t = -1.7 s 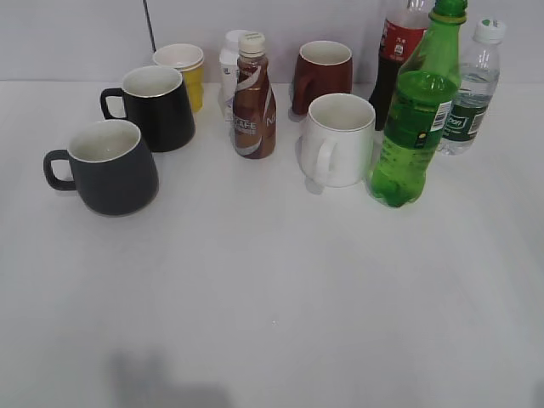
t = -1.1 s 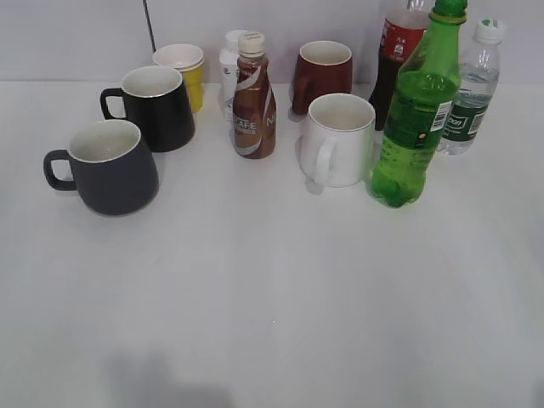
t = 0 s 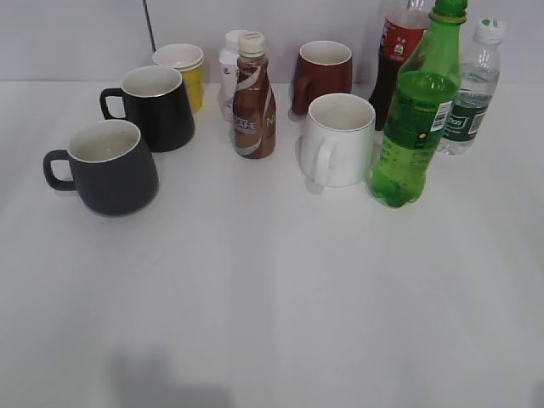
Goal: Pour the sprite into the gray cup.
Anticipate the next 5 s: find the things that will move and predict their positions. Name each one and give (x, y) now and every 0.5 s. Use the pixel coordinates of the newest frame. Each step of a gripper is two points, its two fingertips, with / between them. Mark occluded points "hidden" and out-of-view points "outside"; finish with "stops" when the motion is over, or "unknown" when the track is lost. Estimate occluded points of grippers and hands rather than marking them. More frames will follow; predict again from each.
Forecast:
gray mug: (110, 167) (110, 167) (110, 167) (110, 167) (106, 162) (101, 155) (80, 128) (59, 100) (54, 94) (58, 97) (65, 102)
robot's left gripper: outside outside outside (15, 174)/(45, 180) (59, 157)/(70, 160) (54, 126)/(58, 127) (17, 72)/(21, 73) (1, 66)/(5, 67) (1, 67)/(5, 68) (1, 67)/(5, 68) (9, 69)/(13, 70)
robot's right gripper: outside outside outside outside outside outside outside (542, 96)/outside (457, 180)/(503, 170) (401, 163)/(452, 149) (381, 109)/(428, 101)

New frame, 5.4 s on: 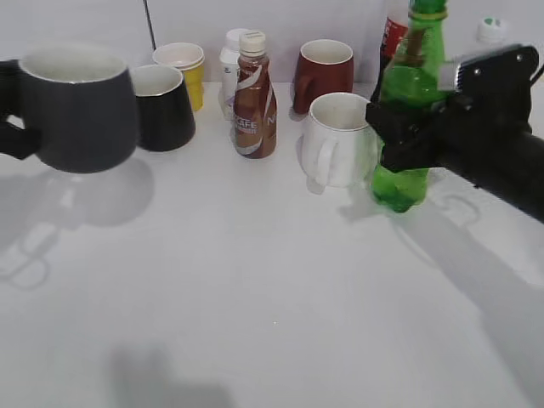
gray mug: (76, 108) (195, 169) (204, 188) (213, 201) (219, 208) (219, 209) (215, 202) (196, 166) (111, 97) (128, 163) (129, 168)
green Sprite bottle: (411, 109) (394, 78) (372, 67) (364, 56) (363, 49) (363, 46) (361, 47) (362, 50) (411, 78) (440, 82) (440, 82)
robot's left gripper: (31, 71)/(35, 73) (165, 112)/(168, 115) (171, 135)/(174, 137) (185, 143)/(189, 146) (185, 143)/(189, 146) (185, 144)/(189, 147) (186, 141)/(189, 144) (153, 103)/(156, 106) (57, 76)/(61, 77) (79, 144)/(83, 145) (78, 151)/(84, 152)
robot's right gripper: (372, 111)/(403, 98) (351, 92)/(377, 49) (337, 71)/(349, 16) (335, 69)/(334, 14) (330, 50)/outside (330, 50)/outside (328, 61)/(328, 4) (316, 66)/(344, 19) (386, 62)/(425, 50) (398, 66)/(437, 55) (397, 66)/(436, 55)

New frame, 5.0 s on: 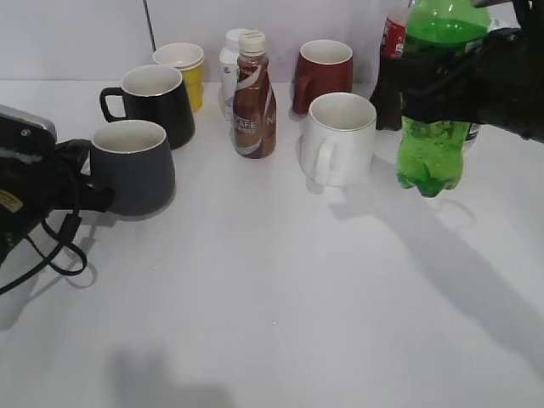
green Sprite bottle: (440, 82) (439, 82) (441, 85) (451, 104) (451, 139) (442, 137) stops
robot's left gripper: (80, 150)/(84, 151) (66, 158)/(81, 163) (44, 170)/(78, 179) outside/(37, 163) outside/(18, 133) outside outside stops
robot's right gripper: (397, 66)/(436, 55) (397, 66)/(436, 55) (398, 64)/(437, 54) (407, 113)/(444, 108) (410, 114)/(470, 99) (438, 35)/(506, 18) outside stops

